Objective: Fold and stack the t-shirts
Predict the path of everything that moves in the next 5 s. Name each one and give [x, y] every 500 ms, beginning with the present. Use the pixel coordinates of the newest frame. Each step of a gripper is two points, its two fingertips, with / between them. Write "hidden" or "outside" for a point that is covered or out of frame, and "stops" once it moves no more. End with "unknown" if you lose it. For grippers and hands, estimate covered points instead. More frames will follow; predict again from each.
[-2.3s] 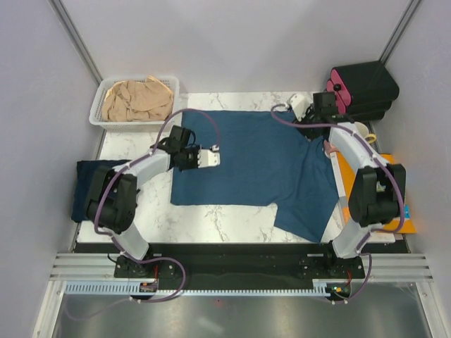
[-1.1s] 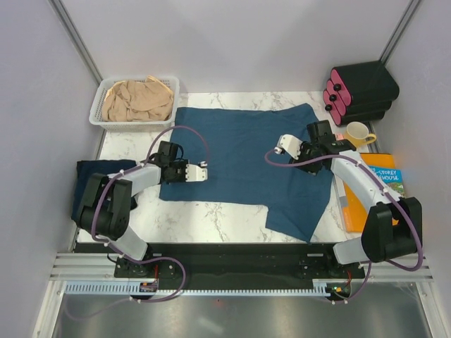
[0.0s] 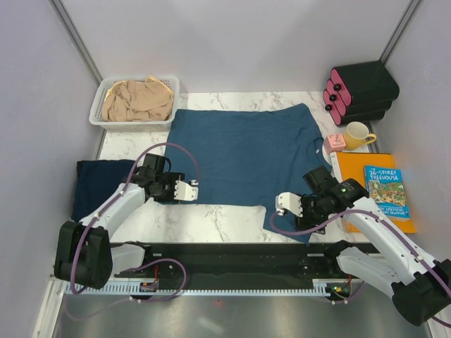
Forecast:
robot's right gripper: [307, 231]/[306, 214] [311, 237]/[306, 219] [300, 244]/[296, 228] [298, 240]/[295, 226] [302, 240]/[299, 224] [299, 215]/[299, 215] [298, 214]/[298, 214] [299, 204]/[299, 203] [297, 195]/[297, 188] [309, 228]/[306, 219] [315, 238]/[309, 225]

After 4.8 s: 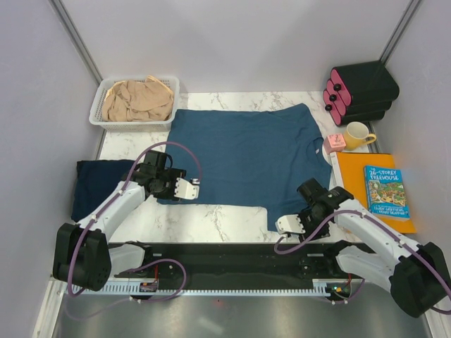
blue t-shirt: [249, 164] [249, 164] [249, 164] [249, 164] [249, 164] [248, 164] [243, 165] [238, 164] [241, 167] [242, 160] [241, 157]
robot's left gripper: [172, 175]/[170, 190] [172, 174]/[170, 189] [173, 175]/[171, 190] [173, 188]/[170, 205] [172, 195]/[168, 210] [169, 198]/[169, 198] [165, 201]/[165, 201] [161, 209]/[161, 209] [164, 204]/[164, 204] [165, 186]/[165, 186] [165, 175]/[165, 175]
robot's right gripper: [314, 237]/[309, 225] [315, 238]/[310, 226] [313, 234]/[313, 234] [313, 234]/[313, 234] [313, 233]/[313, 233] [311, 225]/[311, 225] [309, 204]/[309, 204] [318, 185]/[318, 185] [314, 180]/[314, 180] [314, 160]/[314, 160] [301, 139]/[301, 139]

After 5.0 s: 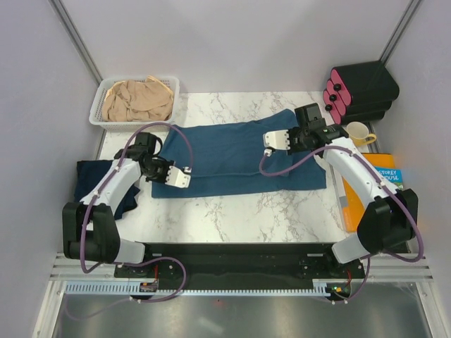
robot's left gripper: [165, 175]/[165, 175] [166, 173]/[166, 173] [165, 170]/[160, 190] [164, 165]/[159, 186] [166, 162]/[162, 183] stops
robot's right gripper: [300, 139]/[300, 139] [295, 136]/[295, 136] [295, 130]/[296, 116] [295, 146]/[296, 136] [279, 169]/[278, 162] [272, 160]/[272, 154] [273, 161]/[274, 153] [274, 164]/[274, 156] [274, 163]/[274, 163] [269, 153]/[269, 153] [260, 149]/[260, 148]

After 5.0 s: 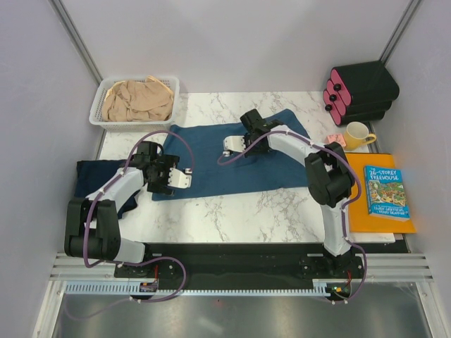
robot's left gripper: [165, 163]/[162, 184] [166, 163]/[163, 185] [166, 163]/[163, 185] [166, 172]/[164, 180] [166, 172]/[166, 172] [167, 182]/[167, 182] [166, 186]/[166, 186] [166, 186]/[166, 186] [174, 172]/[170, 189] [184, 192]/[175, 213] [186, 194]/[178, 212]
robot's right gripper: [260, 149]/[260, 148] [254, 142]/[253, 133] [257, 145]/[256, 131] [293, 152]/[293, 152] [302, 179]/[302, 179] [307, 182]/[307, 182] [312, 180]/[312, 180] [314, 181]/[314, 181] [312, 179]/[312, 170] [308, 187]/[306, 175] [306, 186]/[304, 174]

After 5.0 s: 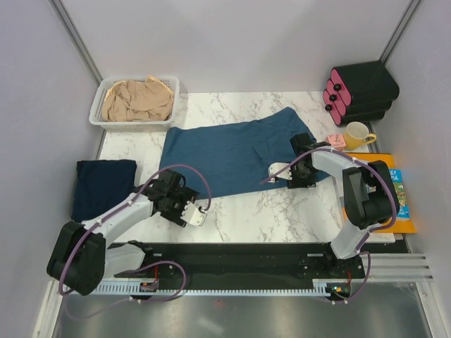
blue t-shirt: [242, 156] [242, 156] [240, 159] [235, 172] [238, 183] [239, 184] stops
robot's left gripper: [186, 194]/[178, 212] [185, 197]/[183, 202] [182, 203]/[182, 203] [175, 220]/[175, 220] [173, 225]/[173, 225] [177, 219]/[169, 235] [177, 207]/[167, 229] [169, 144]/[173, 167] [158, 133]/[166, 153] [163, 132]/[170, 152] [169, 138]/[174, 158]
robot's right gripper: [306, 186]/[304, 174] [306, 185]/[305, 178] [307, 183]/[307, 183] [301, 198]/[301, 198] [305, 215]/[305, 215] [314, 227]/[307, 216] [304, 210]/[298, 195] [281, 147]/[288, 136] [293, 135]/[302, 130] [288, 141]/[294, 138] [292, 139]/[292, 139]

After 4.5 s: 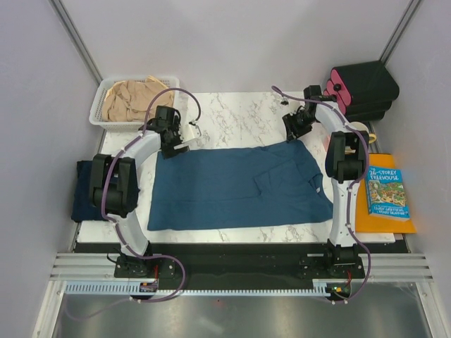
robot's left gripper: [163, 132]/[170, 152] [169, 138]/[174, 158] [171, 137]/[176, 157] [172, 137]/[176, 157] stops
robot's right gripper: [288, 141]/[295, 138] [292, 139]/[292, 139] [291, 134]/[291, 134] [288, 137]/[288, 137] [291, 165]/[291, 165] [292, 183]/[291, 178] [293, 153]/[295, 148] [288, 152]/[290, 149] [284, 145]/[287, 142] [281, 152]/[283, 149] [282, 151]/[284, 149]

